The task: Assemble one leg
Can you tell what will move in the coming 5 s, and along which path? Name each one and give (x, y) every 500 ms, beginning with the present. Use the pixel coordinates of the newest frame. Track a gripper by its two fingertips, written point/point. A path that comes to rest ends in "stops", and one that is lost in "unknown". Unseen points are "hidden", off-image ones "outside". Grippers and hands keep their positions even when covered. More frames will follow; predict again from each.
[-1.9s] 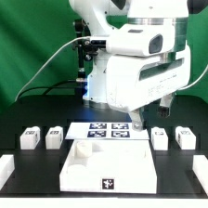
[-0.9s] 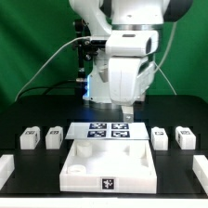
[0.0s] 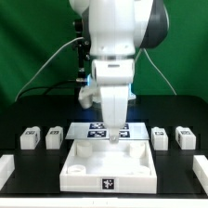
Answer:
white square tabletop: (109, 166) (109, 167) (109, 168) (110, 169) (124, 173) (150, 179) (158, 180) stops
gripper: (112, 144)/(111, 133) (109, 155)/(109, 143) (109, 151)/(109, 147) (109, 149)/(109, 148) (112, 151)/(112, 150) (143, 160)/(142, 159) (150, 160)/(150, 159) (150, 166)/(148, 155) (150, 168)/(147, 153) (149, 161)/(148, 147) (165, 140)/(179, 130)

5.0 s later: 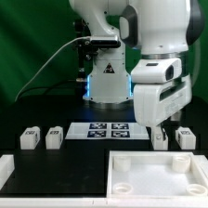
white table leg with tags: (186, 138) (186, 138) (186, 138) (186, 138) (186, 138) (186, 138) (186, 138) (190, 137) (190, 137) (190, 115) (186, 108)
gripper: (165, 140)/(179, 130) (174, 138)/(201, 131) (181, 130)/outside (176, 130)/(206, 127) (178, 133)/(206, 131) (178, 135)/(206, 133) (178, 137)/(204, 136) (185, 137)/(197, 136) (185, 137)/(197, 136) (183, 113)/(197, 111) (178, 106)/(193, 104)

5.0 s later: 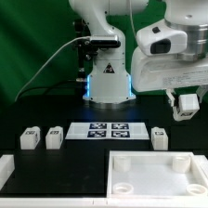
white table leg with tags: (186, 108) (181, 112) (189, 131) (197, 149) (198, 157) (199, 163) (200, 168) (201, 169) stops
gripper: (178, 106)/(193, 104) (169, 106)/(186, 104) (162, 109)/(179, 108) (186, 143)/(203, 140) (185, 149)/(203, 146) (187, 155)/(205, 152) (190, 162)/(206, 159) (186, 163)/outside (179, 164)/outside (177, 164)/outside (182, 142)/outside

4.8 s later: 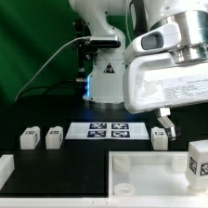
white table leg with tags: (201, 169) (201, 169) (201, 170) (202, 170) (201, 169) (196, 168) (201, 168) (203, 168) (203, 167) (203, 167) (201, 168)
gripper: (180, 139)/outside (187, 153)/outside (186, 168)/outside (192, 168)/outside (190, 169)/outside (189, 165)/(206, 168) (204, 167)/outside (196, 165)/outside (188, 159)/outside (177, 165)/outside (189, 162)/outside

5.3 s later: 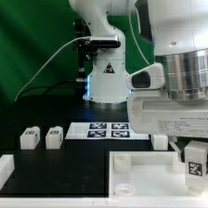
gripper: (190, 163)/outside (197, 161)/(206, 168) (197, 159)/outside (185, 158)/outside (187, 166)/outside (191, 164)/outside (196, 161)/(206, 167) (192, 159)/outside (181, 158)/outside (187, 162)/outside (189, 161)/outside

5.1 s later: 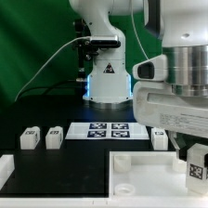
gripper: (188, 161)/(206, 166) (195, 157)/(198, 166) (190, 156)/outside (179, 159)/outside (181, 160)/outside (191, 159)/outside (203, 160)/(204, 169) (193, 161)/outside (177, 164)/outside (191, 164)/outside (192, 163)/outside

